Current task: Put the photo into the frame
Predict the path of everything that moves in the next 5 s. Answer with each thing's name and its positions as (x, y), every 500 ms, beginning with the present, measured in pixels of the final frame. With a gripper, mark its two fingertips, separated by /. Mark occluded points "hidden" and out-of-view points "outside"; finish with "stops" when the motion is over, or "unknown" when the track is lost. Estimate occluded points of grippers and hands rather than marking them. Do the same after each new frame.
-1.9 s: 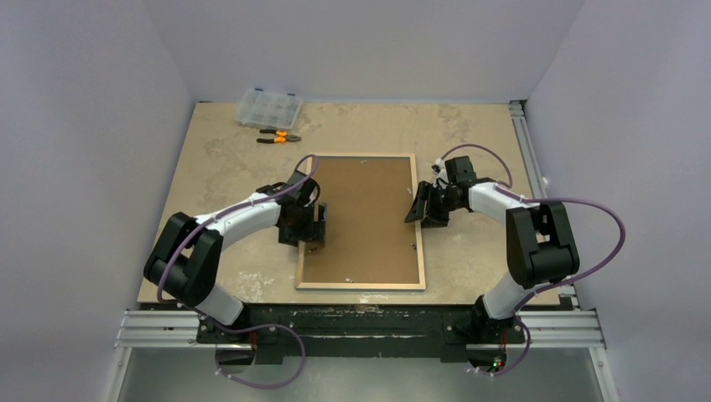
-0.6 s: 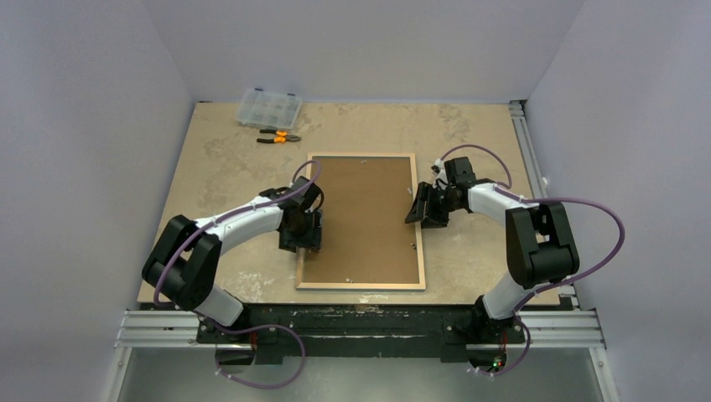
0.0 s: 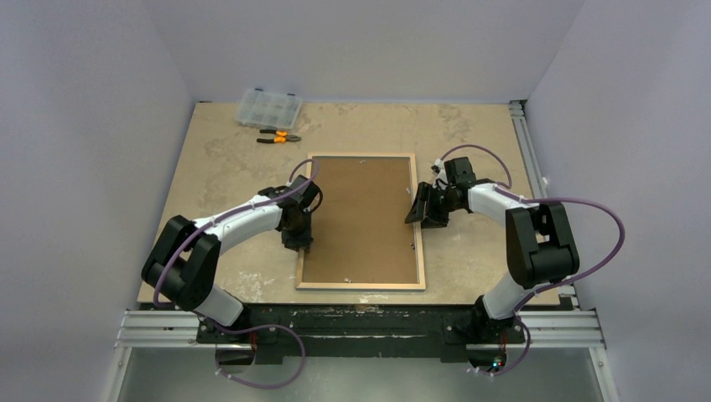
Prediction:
robot's left gripper: (301, 249)/(307, 249) (297, 246)/(318, 244) (292, 246)/(314, 243) (285, 245)/(304, 242) (297, 243)/(299, 242) (287, 247)/(313, 241) (291, 246)/(316, 239) (292, 246)/(317, 238) (288, 237)/(311, 227) (294, 218)/(316, 208) (298, 216)/(318, 206)
robot's right gripper: (406, 221)/(419, 226) (405, 223)/(417, 226) (410, 227)/(416, 227) (413, 227)/(416, 227) (410, 227)/(416, 227) (401, 236)/(425, 236) (404, 247)/(421, 245) (413, 247)/(415, 247) (395, 238)/(422, 239) (397, 199)/(415, 201) (411, 193)/(414, 193)

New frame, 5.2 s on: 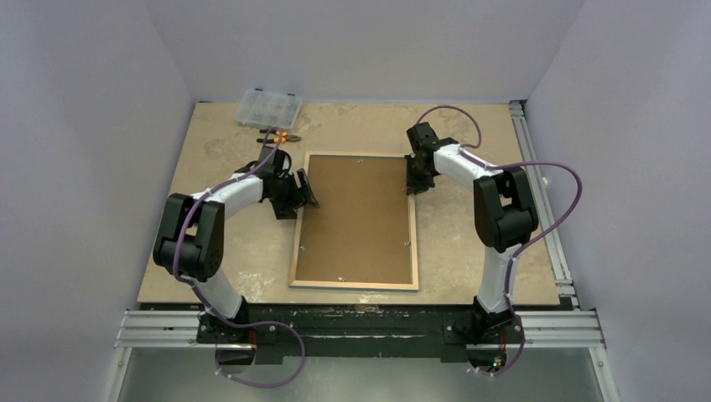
blue wooden picture frame: (357, 219) (372, 222) (374, 222) (374, 222) (374, 222) (374, 222) (374, 222) (374, 222) (375, 222) (376, 223) (365, 220)
robot's left gripper: (298, 216)/(318, 206) (309, 223)/(327, 215) (307, 222)/(329, 213) (309, 209)/(328, 201) (314, 206)/(322, 204) (314, 205)/(319, 204) (314, 211)/(331, 208) (315, 211)/(324, 209) (314, 211)/(320, 210) (315, 221)/(336, 216) (321, 197)/(342, 192)
robot's right gripper: (412, 193)/(414, 193) (401, 197)/(423, 200) (402, 198)/(429, 203) (401, 198)/(428, 203) (401, 198)/(428, 203) (401, 198)/(428, 203) (402, 198)/(428, 203) (402, 199)/(428, 204) (402, 200)/(428, 205) (404, 208)/(430, 212) (396, 242)/(424, 241)

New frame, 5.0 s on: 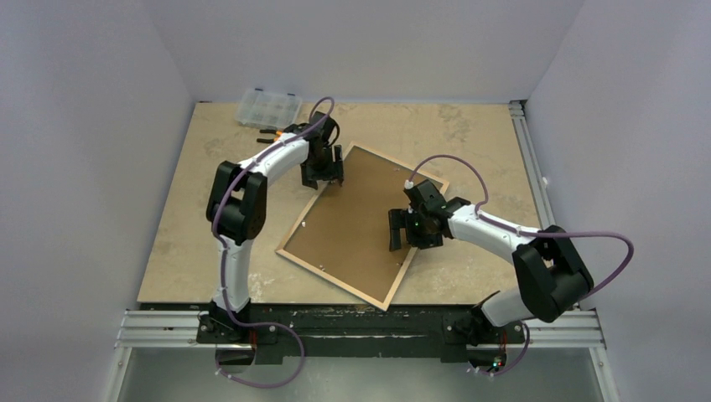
blue wooden picture frame: (364, 220) (362, 221) (362, 221) (366, 221) (391, 238) (392, 238) (388, 237) (384, 236) (381, 235) (364, 232) (350, 233)
robot's left gripper: (320, 189)/(342, 186) (284, 232)/(309, 225) (288, 276)/(307, 265) (302, 251)/(306, 249) (306, 214)/(319, 211) (299, 234)/(320, 228) (303, 233)/(323, 229) (304, 230)/(308, 230) (302, 227)/(317, 225) (279, 221)/(299, 216) (267, 236)/(292, 230)
robot's right gripper: (390, 249)/(419, 247) (382, 247)/(412, 246) (376, 245)/(404, 245) (383, 226)/(410, 230) (429, 197)/(457, 209) (440, 220)/(469, 232) (436, 219)/(463, 232) (428, 217)/(455, 228) (425, 218)/(453, 228) (400, 220)/(428, 225) (402, 227)/(428, 229)

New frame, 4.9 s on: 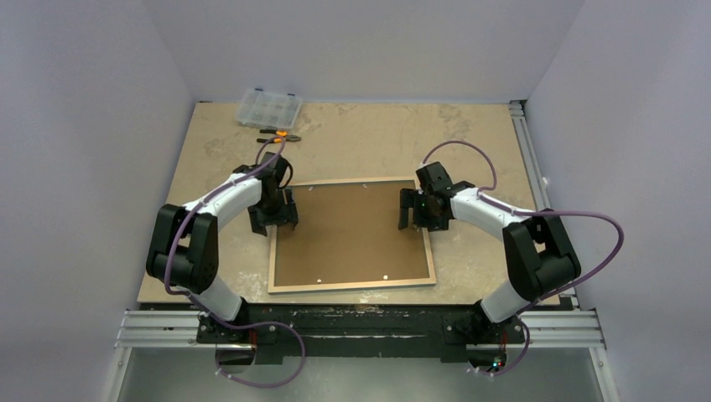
blue wooden picture frame: (350, 233) (350, 233) (350, 233) (350, 232) (349, 227) (348, 224) (346, 222) (338, 207) (333, 207) (328, 205) (325, 196)
robot's left gripper: (268, 234)/(292, 228) (269, 236)/(293, 230) (271, 237)/(295, 230) (270, 243)/(293, 237) (273, 239)/(296, 232) (261, 219)/(294, 213) (315, 228)/(345, 242) (345, 237)/(368, 265) (341, 237)/(362, 261) (339, 236)/(349, 245) (333, 234)/(337, 238)
robot's right gripper: (401, 227)/(428, 229) (419, 227)/(426, 227) (416, 227)/(427, 228) (409, 229)/(430, 233) (409, 232)/(425, 235) (408, 245)/(426, 248) (417, 241)/(419, 241) (412, 219)/(415, 219) (409, 219)/(412, 219) (405, 214)/(407, 215) (391, 177)/(414, 180)

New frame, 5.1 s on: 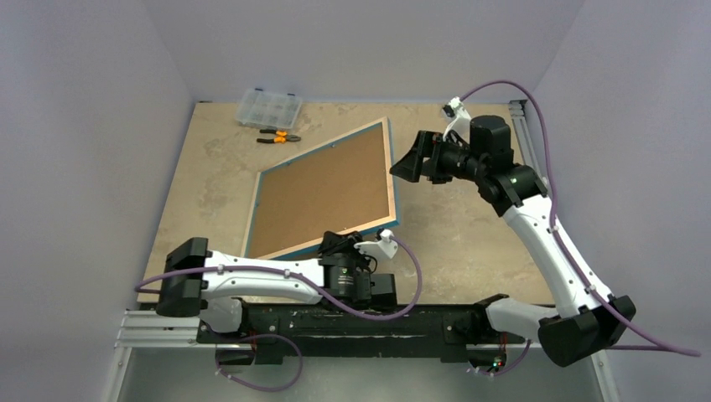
blue wooden picture frame: (324, 194) (308, 185) (318, 201) (312, 233) (311, 239) (311, 239) (308, 235) (304, 229) (301, 226) (296, 223) (291, 216)
robot's left gripper: (329, 233)/(334, 237) (301, 239)/(308, 245) (319, 263)/(324, 271) (327, 265)/(328, 266) (327, 259)/(349, 281) (331, 246)/(358, 265) (341, 256)/(363, 279) (343, 259)/(361, 285) (329, 245)/(347, 267) (323, 246)/(327, 252) (319, 243)/(322, 248)
robot's right gripper: (392, 169)/(415, 168) (393, 182)/(408, 147) (376, 240)/(367, 195) (389, 238)/(383, 199) (377, 227)/(395, 197) (379, 244)/(399, 239) (385, 252)/(387, 252) (383, 237)/(385, 237) (381, 232)/(383, 232) (371, 222)/(376, 223) (367, 192)/(386, 195)

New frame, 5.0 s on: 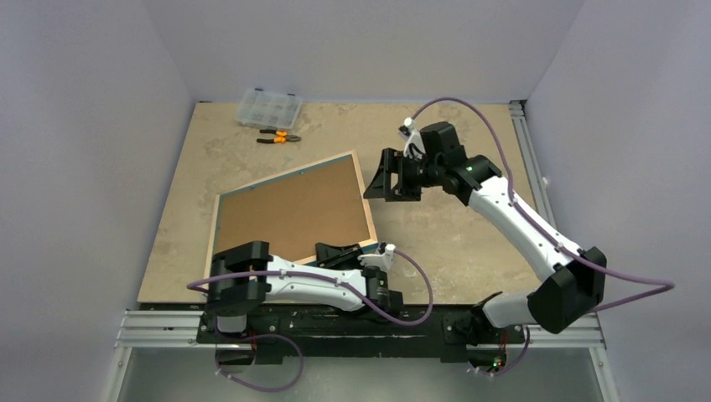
blue wooden picture frame: (291, 217) (286, 211) (282, 209) (276, 207) (273, 206) (269, 211) (272, 214) (282, 198) (317, 199) (334, 203) (349, 212)
robot's left gripper: (319, 244)/(322, 248) (308, 244)/(313, 250) (283, 240)/(290, 248) (281, 242)/(288, 251) (282, 244)/(290, 255) (282, 240)/(296, 256) (286, 206)/(317, 237) (279, 195)/(311, 223) (307, 201)/(346, 218) (308, 210)/(344, 216) (292, 191)/(329, 193)
robot's right gripper: (366, 194)/(385, 197) (389, 173)/(406, 155) (380, 229)/(382, 191) (343, 244)/(334, 214) (320, 230)/(314, 212) (318, 230)/(316, 224) (325, 229)/(323, 221) (338, 203)/(340, 195) (388, 207)/(391, 205) (404, 215)/(409, 216) (423, 218)/(437, 224)

